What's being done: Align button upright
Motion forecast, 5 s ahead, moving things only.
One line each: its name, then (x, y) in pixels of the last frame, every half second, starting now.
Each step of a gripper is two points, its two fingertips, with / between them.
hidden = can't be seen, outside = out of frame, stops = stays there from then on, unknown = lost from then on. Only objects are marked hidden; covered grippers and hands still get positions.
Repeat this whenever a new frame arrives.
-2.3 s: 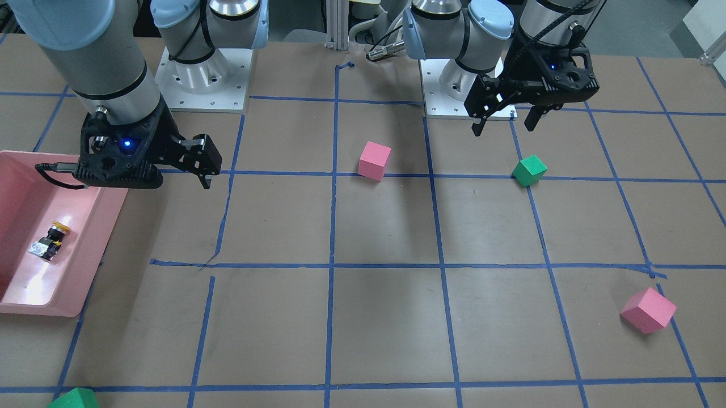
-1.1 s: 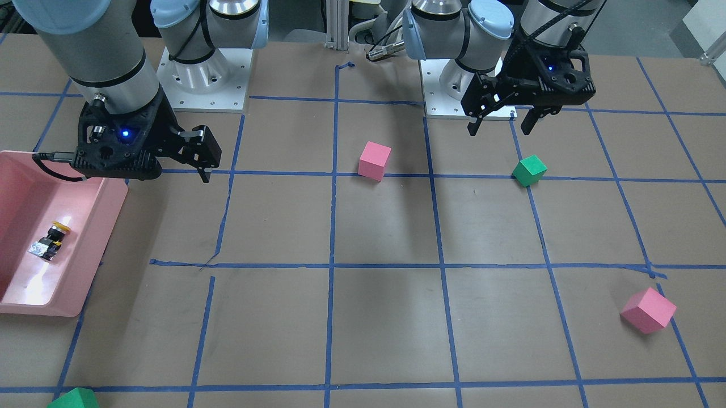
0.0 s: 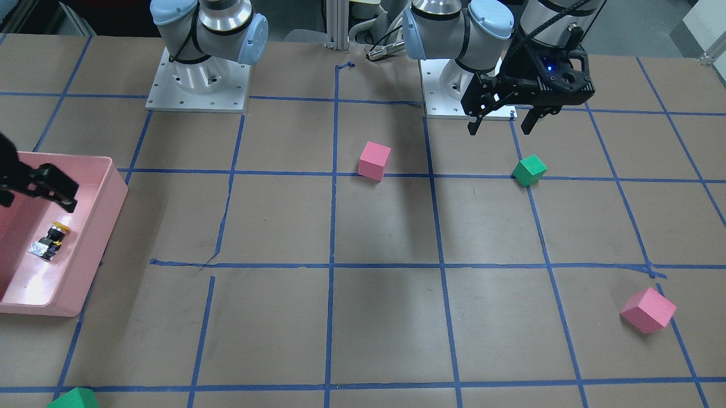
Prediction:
black push button with yellow cap: (50, 241) (50, 241) (50, 241) (50, 241) (50, 241) (50, 241) (50, 241) (33, 241) (15, 241) (34, 247) (102, 260)
robot's right gripper: (72, 207)/(14, 201) (39, 224)/outside (47, 234)/outside (51, 235)/(5, 229) (64, 237)/(21, 230) (71, 239)/(31, 233) (74, 238)/(40, 233) (59, 238)/(45, 235) (36, 234)/(21, 230) (12, 241)/outside (74, 255)/(54, 253)

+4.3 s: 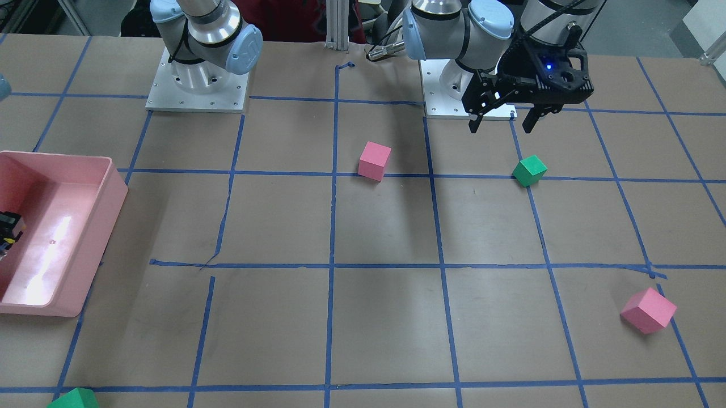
black push button with yellow cap: (5, 241) (72, 255) (140, 268) (206, 274) (267, 274) (303, 282) (333, 288) (338, 287) (343, 287) (348, 287) (350, 286)
robot's right gripper: (18, 237)/(1, 232) (40, 249)/(20, 247) (132, 260)/(113, 259) (219, 262)/(202, 260) (280, 260)/(265, 257) (326, 270)/(313, 266) (348, 277)/(335, 275) (337, 284)/(323, 283) (346, 279)/(333, 278) (357, 275)/(344, 274) (358, 275)/(345, 274)

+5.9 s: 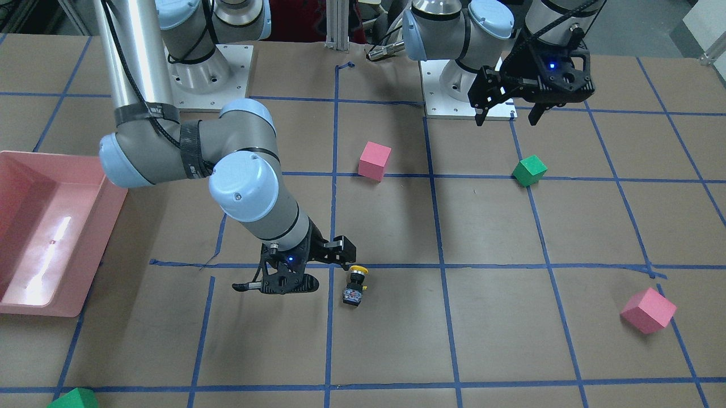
robot's left gripper: (527, 121)/(478, 122) (537, 123)/(488, 125) (529, 154)/(481, 155) (493, 184)/(447, 185) (460, 208)/(418, 209) (424, 212)/(385, 218) (402, 230)/(362, 234) (392, 256)/(352, 258) (380, 268)/(341, 267) (374, 272)/(342, 270) (367, 274)/(349, 273)
robot's right gripper: (343, 265)/(300, 268) (249, 239)/(199, 234) (188, 205)/(135, 196) (186, 176)/(132, 167) (190, 171)/(136, 162) (164, 171)/(105, 163) (159, 171)/(99, 162) (174, 171)/(115, 165) (192, 164)/(133, 159) (201, 162)/(143, 158) (212, 176)/(155, 173)

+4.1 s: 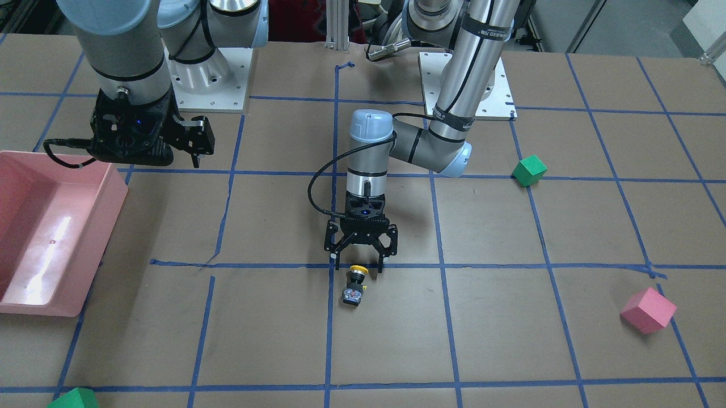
black push button with yellow cap: (355, 286) (355, 286) (355, 286) (354, 288) (351, 283) (335, 242) (332, 247) (330, 252) (332, 255) (337, 255) (338, 258)
robot's left gripper: (378, 270)/(340, 268) (370, 274)/(345, 272) (368, 274)/(350, 273) (366, 276)/(347, 275) (364, 270)/(344, 272) (343, 229)/(325, 235) (337, 239)/(322, 249) (336, 242)/(321, 253) (343, 240)/(329, 252) stops
robot's right gripper: (196, 163)/(138, 159) (203, 166)/(145, 163) (214, 179)/(157, 177) (218, 188)/(162, 187) (216, 180)/(159, 178) (218, 138)/(159, 138) (234, 126)/(178, 130) (234, 128)/(178, 133) stops

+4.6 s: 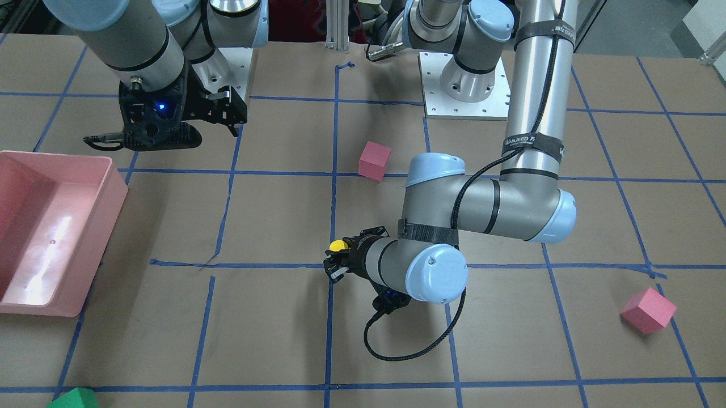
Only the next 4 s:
robot's left gripper: (345, 241)/(331, 253) (345, 243)/(331, 255) (345, 243)/(331, 254) (356, 238)/(325, 262) (388, 234)/(352, 258) (460, 178)/(412, 186) (518, 137)/(462, 134) (543, 155)/(488, 154) (550, 158)/(495, 160)
robot's right gripper: (235, 133)/(181, 136) (234, 133)/(180, 136) (234, 133)/(180, 136) (234, 133)/(181, 136) (235, 133)/(181, 136) (235, 133)/(182, 136) (235, 133)/(182, 136) (235, 134)/(181, 137) (223, 143)/(168, 144)

